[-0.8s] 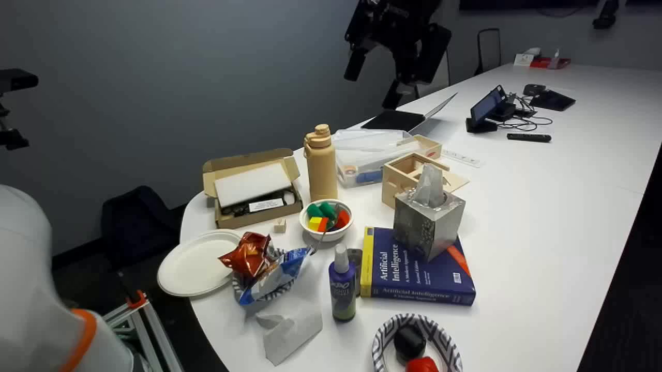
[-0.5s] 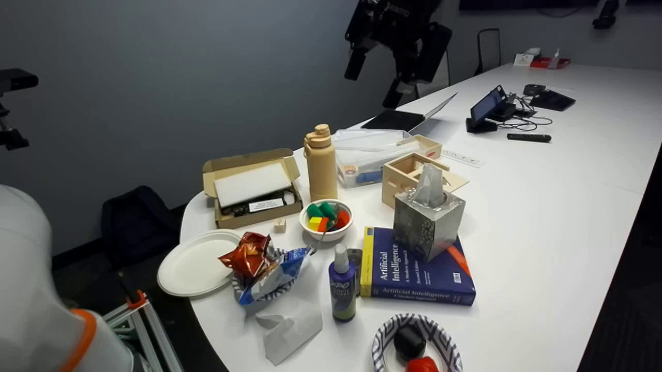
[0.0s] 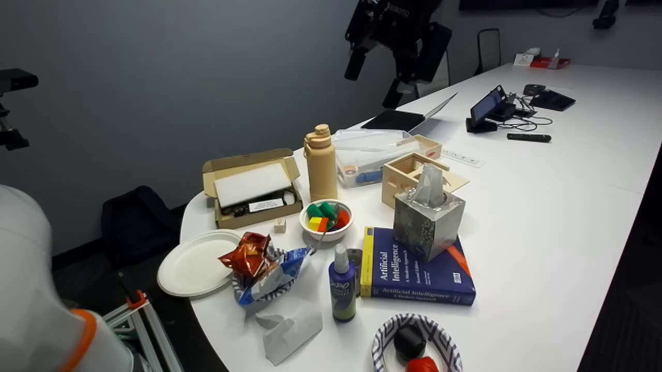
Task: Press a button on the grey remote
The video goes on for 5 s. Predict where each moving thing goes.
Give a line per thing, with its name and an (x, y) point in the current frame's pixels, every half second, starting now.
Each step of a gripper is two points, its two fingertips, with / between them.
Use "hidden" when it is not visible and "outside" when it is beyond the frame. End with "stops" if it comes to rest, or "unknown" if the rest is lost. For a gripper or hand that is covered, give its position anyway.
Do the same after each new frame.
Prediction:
gripper: (389, 109)/(352, 83) (388, 111)/(352, 85) (363, 138)/(339, 116) (358, 188)/(346, 163) (354, 219)/(347, 192) (347, 228)/(344, 215) (341, 237)/(341, 237) (337, 249)/(336, 248) (339, 254)/(339, 254) (343, 257)/(343, 257) (347, 259)/(347, 258)

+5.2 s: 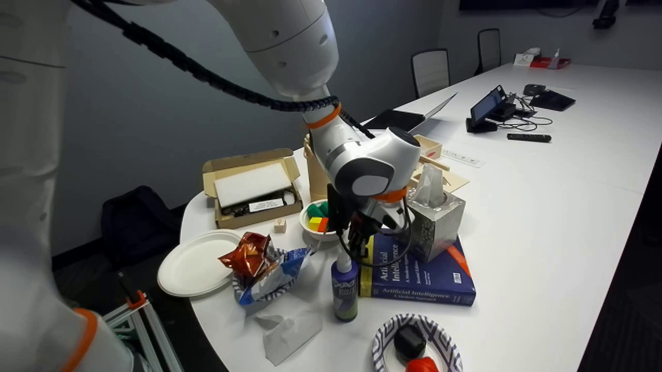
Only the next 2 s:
gripper: (348, 260)/(348, 260) (348, 260)/(348, 260) (349, 259)/(349, 259) (352, 247)/(352, 247) (346, 215)/(344, 205)

